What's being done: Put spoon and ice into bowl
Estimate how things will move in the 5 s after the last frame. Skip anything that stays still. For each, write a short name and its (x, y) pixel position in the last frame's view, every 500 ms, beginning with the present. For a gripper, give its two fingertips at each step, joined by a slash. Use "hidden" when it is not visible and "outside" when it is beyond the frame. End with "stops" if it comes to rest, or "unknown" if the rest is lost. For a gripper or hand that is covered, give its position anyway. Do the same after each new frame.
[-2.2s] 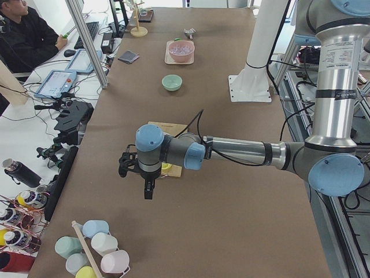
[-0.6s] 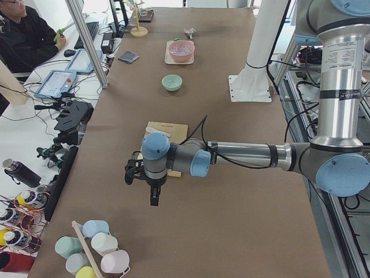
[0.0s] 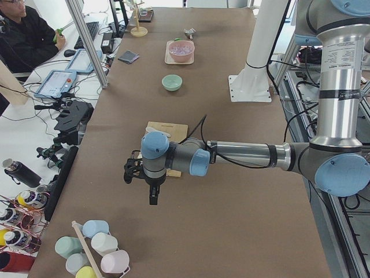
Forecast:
white spoon: (158, 132) (158, 132) (158, 132) (158, 132) (158, 132) (158, 132) (158, 132) (158, 131) (159, 127) (159, 123) (159, 115)
robot's left gripper: (154, 201)/(157, 181) (154, 200)/(156, 180) (151, 197)/(154, 177) (140, 175)/(146, 157) (136, 143)/(145, 129) (143, 135)/(150, 123) (154, 135)/(160, 123) (157, 138)/(161, 129) (158, 135)/(161, 130) (161, 130)/(162, 128) (160, 112)/(160, 110)
robot's right gripper: (185, 6)/(185, 1) (185, 6)/(185, 1) (185, 6)/(185, 1) (181, 5)/outside (175, 6)/(173, 1) (170, 11)/(169, 6) (169, 19)/(168, 15) (168, 21)/(168, 17) (168, 22)/(168, 17) (168, 22)/(168, 18) (170, 29)/(171, 24)

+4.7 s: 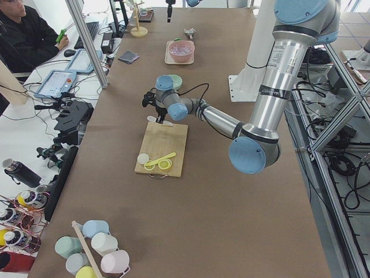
white spoon: (160, 121) (158, 110) (156, 103) (155, 101) (155, 100) (154, 100) (154, 101) (154, 101) (158, 97) (165, 88) (171, 80)
robot's left gripper: (161, 122)/(162, 120) (159, 107)/(160, 105) (158, 104)/(159, 102) (157, 103)/(158, 101) (156, 102)/(157, 100) (156, 102)/(157, 100) (156, 103)/(157, 101) (156, 103)/(157, 101) (156, 103)/(157, 101) (158, 95)/(159, 92) (172, 81)/(172, 79)
robot's right gripper: (169, 23)/(169, 19) (173, 34)/(173, 29) (178, 44)/(178, 39) (180, 50)/(181, 45) (180, 53)/(181, 49) (180, 53)/(181, 49) (181, 54)/(182, 50) (182, 55)/(182, 51) (181, 53)/(182, 52) (178, 47)/(179, 45) (173, 46)/(173, 45)

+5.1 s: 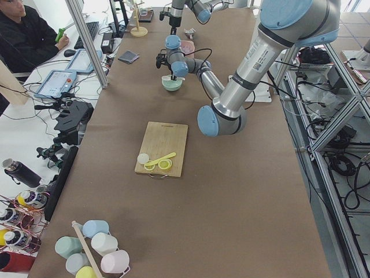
robot's left gripper: (175, 80)/(175, 78) (179, 78)/(180, 74) (162, 83)/(165, 72) (152, 96)/(157, 85) (152, 99)/(157, 88) (149, 101)/(155, 89) (138, 115)/(146, 101) (135, 155)/(146, 140) (147, 178)/(156, 160) (155, 188)/(162, 170) (158, 195)/(163, 176)
robot's right gripper: (171, 46)/(172, 45) (169, 50)/(169, 48) (173, 59)/(173, 58) (172, 73)/(172, 71) (172, 75)/(172, 71) (173, 58)/(174, 52) (174, 35)/(173, 28) (181, 18)/(179, 11) (183, 13)/(181, 7) stops

